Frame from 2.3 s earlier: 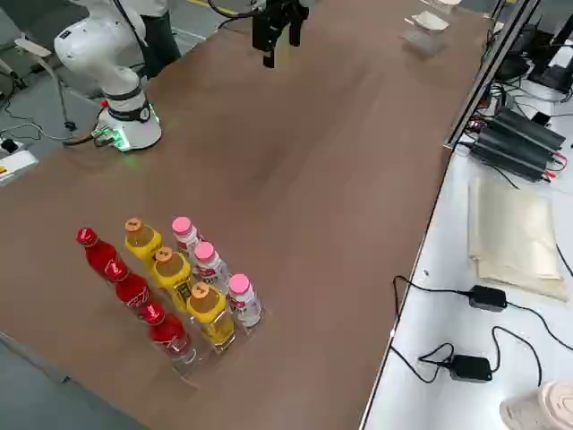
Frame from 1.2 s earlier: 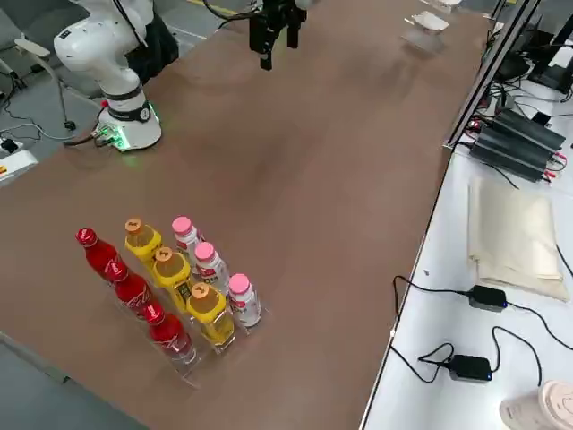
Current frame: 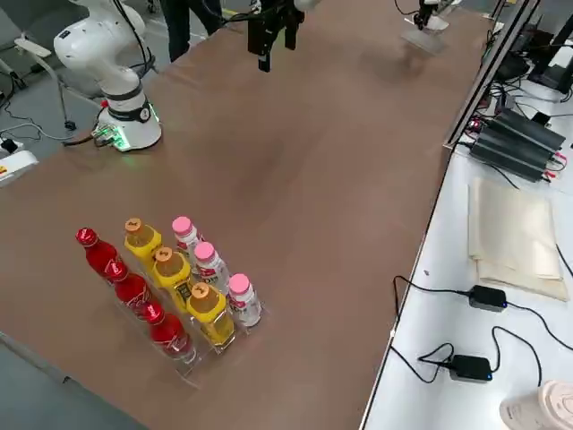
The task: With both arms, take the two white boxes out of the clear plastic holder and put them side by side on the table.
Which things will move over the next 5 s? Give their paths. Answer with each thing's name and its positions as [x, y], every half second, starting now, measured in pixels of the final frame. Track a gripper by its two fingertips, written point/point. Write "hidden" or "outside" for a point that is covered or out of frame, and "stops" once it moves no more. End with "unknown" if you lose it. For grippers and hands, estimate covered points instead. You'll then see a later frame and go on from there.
white box: [430, 22] [424, 28] [419, 33] [366, 63] [324, 90] [309, 104] [308, 106] stops
robot's left gripper: [420, 27]/[425, 23] [426, 24]/[426, 24] [414, 32]/[414, 32] [364, 53]/[365, 53] [319, 91]/[320, 91] [304, 101]/[306, 98] [359, 67]/[358, 59] [409, 28]/[411, 18] [421, 8]/outside outside [435, 6]/outside
robot's right gripper: [266, 69]/[289, 49] [264, 70]/[288, 50] [264, 70]/[288, 50] [264, 71]/[287, 50] [263, 71]/[287, 51] [263, 71]/[286, 51] [263, 72]/[286, 52] [276, 93]/[296, 72] [292, 114]/[308, 92] [300, 114]/[316, 95] [303, 102]/[319, 85]

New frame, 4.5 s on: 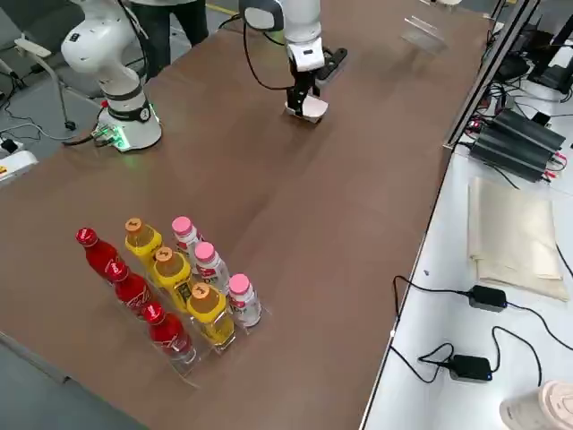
white box: [306, 107] [306, 108] [307, 108] [308, 108] [309, 107] [310, 107] [314, 107] [322, 109] [331, 111] [341, 113] [344, 120]
white box: [445, 2] [445, 2] [434, 3] [423, 4] [410, 8] [395, 18] [387, 26] hidden hidden hidden [315, 110]
robot's left gripper: outside [435, 6]/outside [441, 1]/[441, 1] outside [406, 9]/[406, 9] [395, 16]/[395, 16] [387, 23]/[387, 23] [375, 30]/[375, 30] [361, 38]/[361, 37] [331, 65]/[331, 65] [315, 93]/[316, 93]
robot's right gripper: [300, 114]/[316, 95] [303, 102]/[319, 85] [304, 116]/[318, 99] [303, 119]/[316, 103] [303, 114]/[313, 101] [304, 116]/[312, 105] [307, 116]/[310, 112] [312, 115]/[312, 115] [323, 115]/[324, 115] [331, 116]/[331, 116] [330, 124]/[330, 124]

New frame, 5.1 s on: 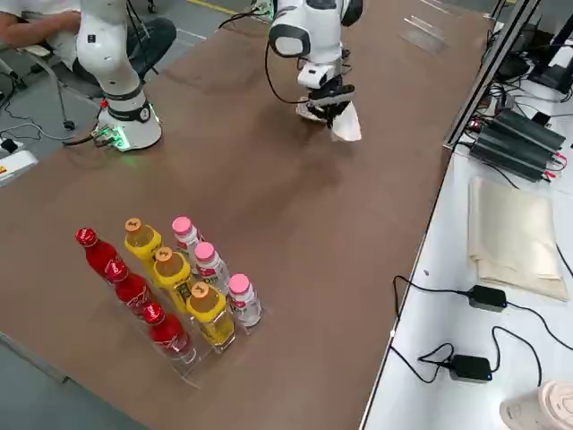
white box: [344, 122] [346, 132] [348, 142] [349, 151] [346, 158] [345, 162] stops
robot's left gripper: [313, 97]/[314, 96] [354, 70]/[355, 66] [413, 16]/[411, 10] outside outside outside outside outside outside outside outside
robot's right gripper: [329, 126]/[330, 126] [333, 139]/[334, 139] [334, 147]/[335, 147] [334, 147]/[334, 147] [336, 147]/[338, 147] [335, 146]/[341, 147] [333, 134]/[353, 135] [320, 115]/[343, 106] [318, 103]/[331, 88] [317, 109]/[326, 94] [317, 114]/[322, 98]

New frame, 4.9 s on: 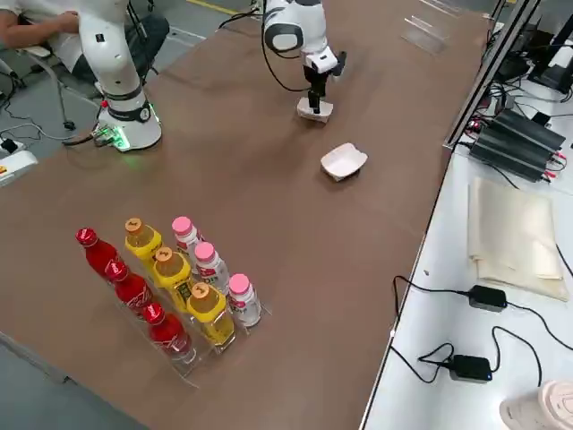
white box: [315, 110] [315, 110] [315, 110] [315, 110] [317, 112] [324, 116] [331, 121] [332, 131] [324, 150] [317, 169] [313, 181]
robot's right gripper: [317, 113]/[322, 97] [316, 122]/[320, 107] [313, 123]/[318, 109] [313, 122]/[317, 114] [315, 118]/[315, 117] [320, 110]/[320, 110] [324, 108]/[325, 107] [316, 134]/[316, 134] [306, 169]/[306, 169] [303, 177]/[304, 177] [302, 180]/[302, 181]

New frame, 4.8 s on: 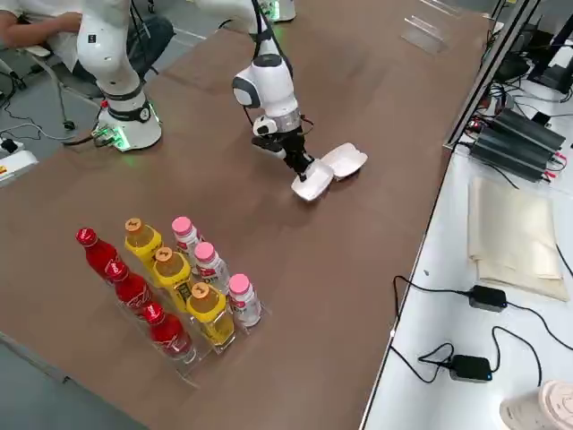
robot's right gripper: [303, 179]/[303, 179] [303, 178]/[304, 178] [304, 177]/[305, 177] [303, 176]/[308, 178] [304, 170]/[311, 173] [302, 150]/[312, 153] [306, 128]/[329, 129] [313, 120]/[338, 118] [313, 117]/[340, 113] [311, 121]/[339, 115] [317, 116]/[345, 102]

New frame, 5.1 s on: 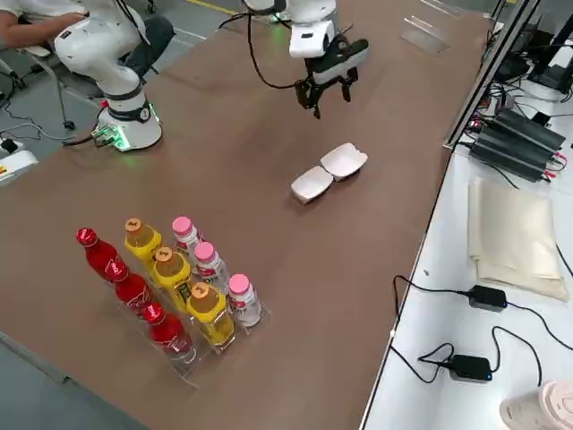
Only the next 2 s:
robot's right gripper: [318, 116]/[345, 100] [317, 106]/[343, 84] [317, 74]/[339, 52] [299, 69]/[322, 48] [289, 75]/[314, 56]

